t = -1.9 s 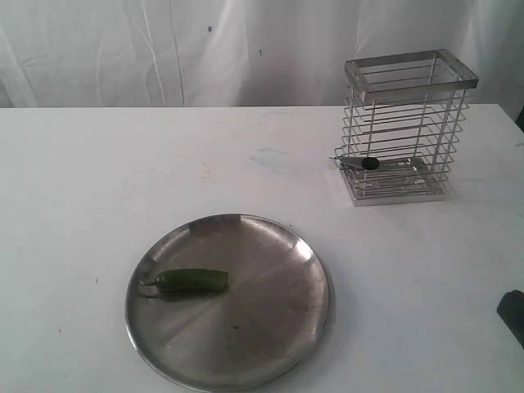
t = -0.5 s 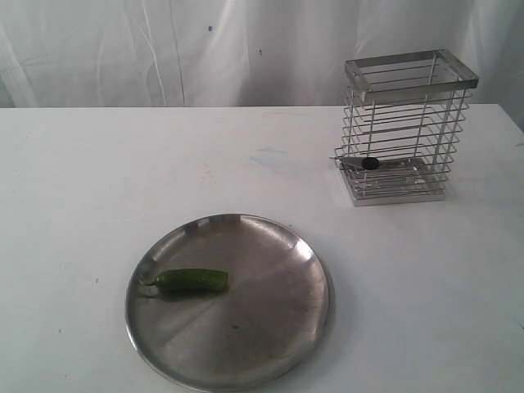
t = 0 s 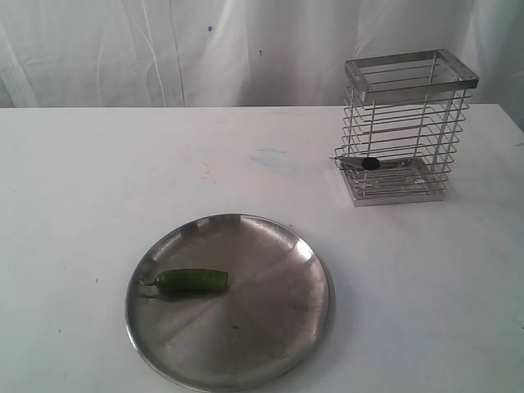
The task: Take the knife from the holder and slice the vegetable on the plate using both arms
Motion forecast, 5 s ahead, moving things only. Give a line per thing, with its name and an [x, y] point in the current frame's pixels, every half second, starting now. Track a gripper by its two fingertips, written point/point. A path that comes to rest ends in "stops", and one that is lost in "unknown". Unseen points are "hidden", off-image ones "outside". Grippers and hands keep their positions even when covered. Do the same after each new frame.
black knife: [357, 163] [357, 163] [357, 163] [357, 162] [359, 161] [360, 160] [361, 158] [362, 156] [362, 153] stops
robot's right gripper: outside [414, 212]/[426, 154] [355, 182]/[360, 137] [364, 186]/[367, 145] [370, 170]/[374, 140] [373, 159]/[376, 146] [372, 163]/[379, 152] [369, 168]/[378, 158] [360, 173]/[369, 163] [353, 173]/[381, 151] [355, 181]/[376, 153]

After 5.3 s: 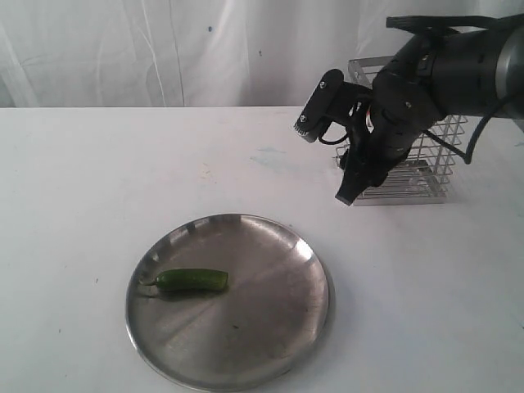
black knife: [364, 152] [363, 148] [363, 147] [365, 141] [366, 132] [361, 124] [356, 115] [342, 114] [314, 122] [308, 170] [319, 228]
wire knife holder: [405, 129] [405, 129] [405, 129] [411, 134] [419, 143] [416, 146] [412, 148] stops
robot's right gripper: [354, 181]/[371, 153] [353, 170]/[366, 150] [355, 168]/[366, 152] [354, 154]/[367, 141] [355, 137]/[368, 127] [351, 125]/[366, 115] [336, 117]/[351, 108] [339, 85]/[355, 75] [310, 65]/[330, 56] [306, 209]/[323, 201] [305, 227]/[322, 220]

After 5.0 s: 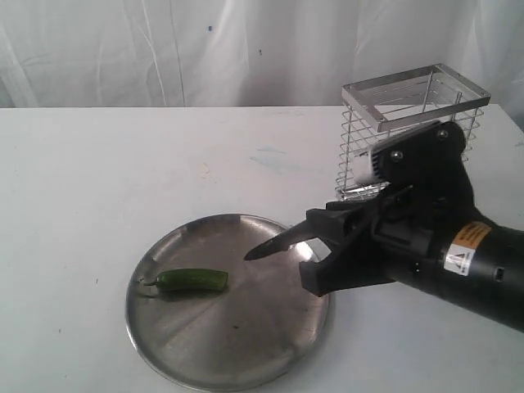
black knife: [319, 228] [306, 273] [297, 299] [295, 303] [295, 305] [295, 305] [295, 305] [294, 307] [295, 302] [295, 297] [293, 298]
robot's right gripper: [305, 227]/[322, 220] [314, 301]/[329, 292] [334, 362]/[348, 351] [340, 380]/[355, 366] [327, 360]/[342, 345] [323, 358]/[342, 340] [326, 365]/[345, 346] [321, 363]/[339, 345] [326, 362]/[337, 350] [316, 352]/[330, 344] [312, 349]/[326, 341]

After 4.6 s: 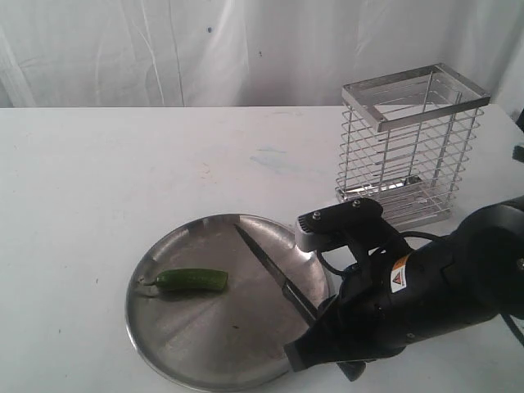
black knife: [295, 297] [293, 298] [286, 301] [284, 299] [283, 298] [283, 300] [283, 300] [284, 302] [293, 313] [298, 320] [289, 323]
green cucumber: [189, 280] [189, 280] [189, 280] [189, 280] [189, 280] [190, 278] [191, 279] [202, 292] [203, 305] [205, 312] [207, 316]
round steel plate: [228, 301] [228, 301] [228, 301] [228, 301] [228, 301] [228, 302] [230, 304] [235, 310] stops
robot's left gripper: outside outside outside [93, 267]/[121, 307] [162, 249]/[175, 292] [180, 248]/[188, 288] [180, 267]/[193, 286] [189, 290]/[208, 299] [192, 306]/[215, 311] [179, 303]/[215, 306] [182, 280]/[219, 282]
robot's right gripper: [313, 350]/[327, 342] [310, 352]/[324, 344] [303, 354]/[317, 345] [302, 351]/[316, 342] [300, 348]/[314, 339] [299, 353]/[314, 344] [298, 353]/[313, 345] [301, 353]/[316, 344] [315, 367]/[329, 357] [322, 377]/[336, 366] [315, 382]/[328, 370]

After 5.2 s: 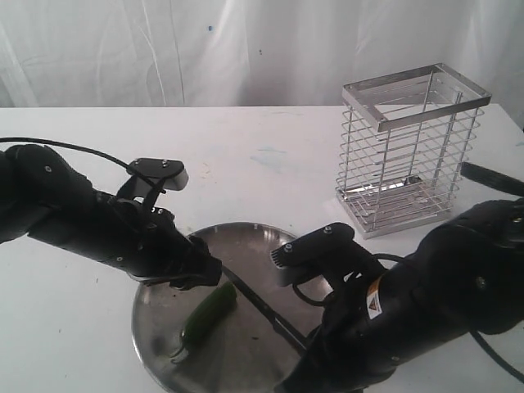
black knife: [282, 324] [278, 323] [273, 322] [267, 323] [265, 324] [265, 324] [265, 324] [265, 324] [266, 325] [268, 329] [269, 330]
robot's left gripper: [182, 265]/[220, 268] [182, 259]/[219, 262] [181, 256]/[218, 259] [182, 255]/[219, 258] [181, 251]/[219, 251] [190, 244]/[227, 242] [195, 253]/[232, 252] [193, 254]/[230, 255] [193, 253]/[229, 254] [190, 266]/[226, 267] [191, 251]/[228, 254]
robot's right gripper: [309, 383]/[323, 372] [303, 377]/[317, 366] [298, 378]/[312, 367] [287, 378]/[301, 368] [288, 386]/[302, 376] [288, 385]/[302, 376] [288, 385]/[302, 376] [288, 385]/[302, 376] [288, 385]/[302, 376] [289, 388]/[303, 379] [290, 390]/[304, 381]

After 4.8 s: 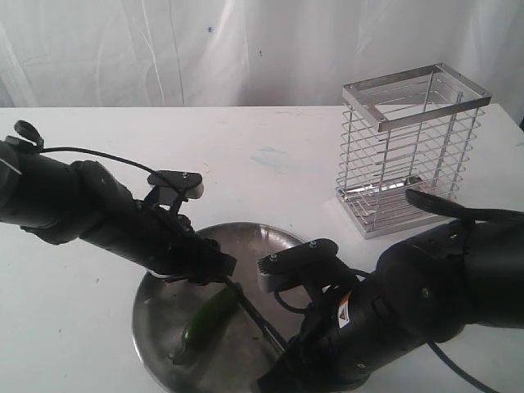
black knife: [269, 330] [269, 330] [270, 333] [272, 337] [277, 344] [282, 351] [273, 336] [277, 333] [279, 328] [272, 316] [265, 318]
robot's left gripper: [191, 265]/[226, 266] [190, 265]/[226, 268] [191, 264]/[226, 269] [189, 295]/[223, 306] [191, 295]/[225, 305] [191, 295]/[225, 304] [191, 294]/[226, 303] [191, 296]/[226, 305] [192, 298]/[226, 307] [196, 313]/[223, 320] [197, 313]/[224, 320]
robot's right gripper: [290, 390]/[304, 381] [291, 391]/[305, 382] outside/[308, 388] outside/[305, 385] outside outside [299, 391]/[312, 379] [297, 380]/[309, 367] [323, 386]/[334, 373] [299, 356]/[311, 343] [293, 367]/[304, 354]

